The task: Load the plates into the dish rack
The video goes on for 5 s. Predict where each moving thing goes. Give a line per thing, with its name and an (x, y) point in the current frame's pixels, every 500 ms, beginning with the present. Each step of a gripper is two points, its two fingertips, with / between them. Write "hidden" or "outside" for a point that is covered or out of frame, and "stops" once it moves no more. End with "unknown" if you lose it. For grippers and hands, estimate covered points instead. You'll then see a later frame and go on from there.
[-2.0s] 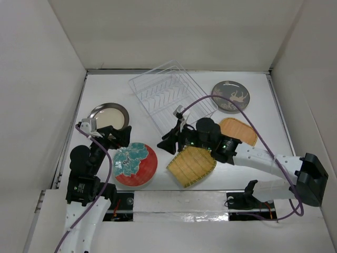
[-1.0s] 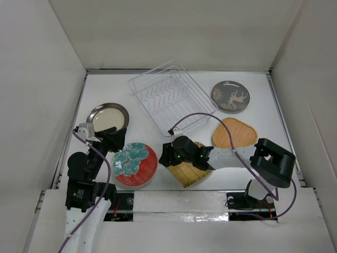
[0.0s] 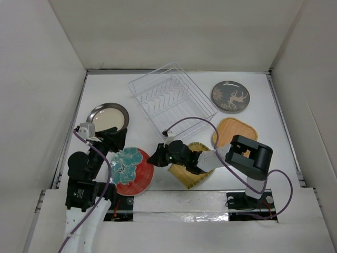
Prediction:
red and teal floral plate: (131, 171) (137, 163) (172, 92) (188, 65) (184, 69) (183, 69) (185, 65) (183, 73) (182, 77) stops
left gripper: (116, 128)/(127, 129) (114, 127)/(124, 128) (113, 127)/(123, 128) stops
right gripper: (147, 161)/(149, 163) (153, 150)/(155, 151) (191, 87)/(192, 89) (201, 57)/(203, 59) (189, 58)/(192, 59) (184, 56)/(186, 56) (186, 54)/(188, 54) (182, 63)/(185, 63) (184, 55)/(185, 67) (230, 74)/(234, 84) (245, 93)/(249, 102)

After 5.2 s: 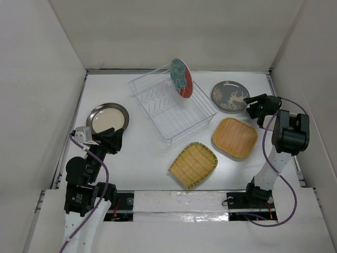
dark grey deer plate: (231, 96) (229, 78) (227, 58) (203, 52) (180, 66) (177, 70) (179, 77) (181, 79) stops
right gripper: (244, 99)/(247, 110) (242, 83)/(244, 90) (240, 65)/(242, 69) (215, 52)/(217, 54) (184, 55)/(186, 55) (172, 65)/(174, 64) (174, 69)/(176, 75) (190, 71)/(190, 85) (219, 91)/(219, 101) (233, 117)/(235, 123) (248, 136)/(250, 140)

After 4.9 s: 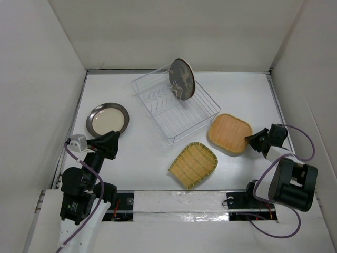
orange square woven plate: (230, 133) (252, 127) (217, 73) (181, 60) (179, 69) (176, 77) (176, 82) stops
yellow-green bamboo plate: (193, 165) (193, 165) (193, 165) (193, 165) (193, 165) (193, 165) (193, 165) (193, 165) (193, 165) (193, 165) (188, 137)
right gripper: (245, 138)/(247, 141) (262, 130)/(262, 133) (229, 69)/(230, 72) (182, 41)/(184, 41) (175, 50)/(178, 50) (171, 59)/(173, 58) (169, 61)/(173, 60) (174, 71)/(176, 90) (202, 133)/(208, 142) (206, 173)/(216, 176) (200, 141)/(206, 143)

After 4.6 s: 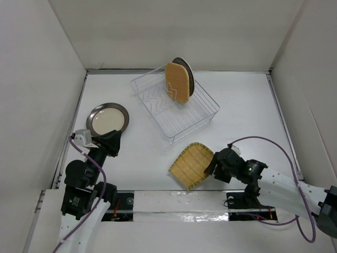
yellow-green bamboo plate: (193, 166) (187, 132) (182, 99) (173, 81) (165, 71) (162, 81) (163, 86) stops
cream plate with metallic rim: (108, 120) (108, 120) (108, 120) (108, 120) (108, 120) (108, 120) (108, 120) (108, 120) (108, 120) (108, 124) (107, 129)
left gripper: (116, 130)/(121, 131) (116, 130)/(121, 131) (116, 131)/(122, 131) (117, 130)/(122, 131) (118, 130)/(123, 131) (118, 130)/(123, 131) (117, 130)/(122, 131) (105, 129)/(108, 130) (104, 134)/(109, 135) stops
right gripper: (204, 172)/(213, 175) (199, 136)/(205, 138) (195, 99)/(197, 101) (179, 83)/(182, 84) (164, 78)/(166, 78) (162, 84)/(165, 84) (157, 96)/(163, 79) (119, 130)/(126, 118) (116, 130)/(121, 129) (117, 131)/(122, 135) (121, 135)/(123, 138)

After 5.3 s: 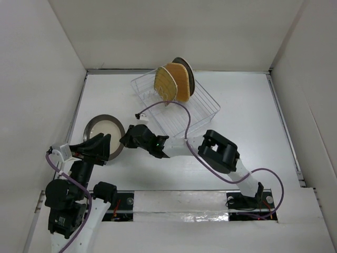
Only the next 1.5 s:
cream plate with metallic rim: (104, 138) (132, 80) (147, 80) (155, 85)
left gripper: (103, 133)/(111, 135) (105, 129)/(114, 130) (109, 128)/(118, 128) (112, 128)/(121, 128)
right gripper: (120, 140)/(122, 142) (148, 88)/(150, 91) (155, 85)/(157, 86) (155, 87)/(158, 86)

